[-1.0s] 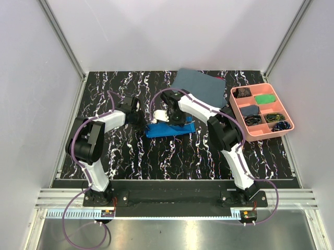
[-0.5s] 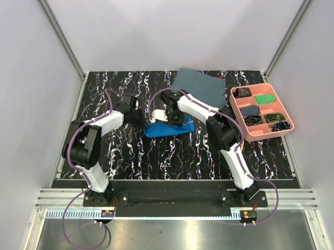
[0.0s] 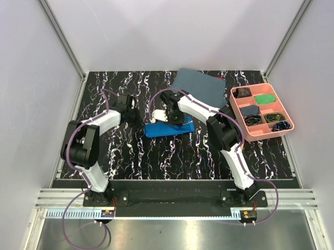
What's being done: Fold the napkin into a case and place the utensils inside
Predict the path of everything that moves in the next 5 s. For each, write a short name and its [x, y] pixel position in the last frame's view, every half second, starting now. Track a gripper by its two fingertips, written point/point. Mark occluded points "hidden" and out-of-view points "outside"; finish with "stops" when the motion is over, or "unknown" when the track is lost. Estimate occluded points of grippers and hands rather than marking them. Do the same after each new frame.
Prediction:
wooden-handled spoon: [240, 156] [240, 156] [240, 156] [240, 156] [240, 156] [231, 144] [216, 124] [201, 107] [182, 112] [176, 118] [167, 118]
robot's left gripper: [145, 126]/[145, 126] [145, 128]/[145, 128] [142, 123]/[144, 123] [152, 120]/[155, 120] [154, 121]/[156, 121] [154, 122]/[156, 122] [160, 125]/[164, 124] [167, 120]/[170, 115] [174, 121]/[175, 111] [173, 121]/[174, 116] [165, 119]/[165, 118]
robot's right gripper: [180, 124]/[180, 124] [178, 124]/[178, 123] [181, 125]/[182, 111] [219, 112]/[237, 112] [233, 145]/[245, 155] [233, 150]/[238, 154] [216, 138]/[216, 138] [202, 110]/[202, 110] [185, 112]/[185, 112] [178, 118]/[178, 118] [177, 128]/[187, 113]

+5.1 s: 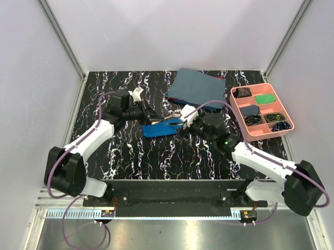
wooden-handled spoon: [166, 118] [163, 123] [163, 126] [165, 126] [171, 124] [177, 122] [182, 121] [186, 123] [183, 125] [177, 126] [175, 127]
robot's left gripper: [164, 119]/[164, 119] [158, 126]/[159, 126] [160, 128]/[160, 128] [160, 128]/[160, 128] [160, 129]/[161, 129] [147, 123]/[150, 121] [146, 127]/[146, 127] [146, 128]/[146, 128] [146, 131]/[146, 131] stops
robot's right gripper: [178, 127]/[189, 113] [183, 115]/[189, 113] [177, 123]/[179, 122] [178, 124]/[182, 123] [178, 123]/[179, 123] [186, 120]/[186, 120] [199, 118]/[199, 118] [201, 120]/[201, 120] [194, 122]/[194, 122] [188, 124]/[188, 124] [182, 125]/[184, 125]

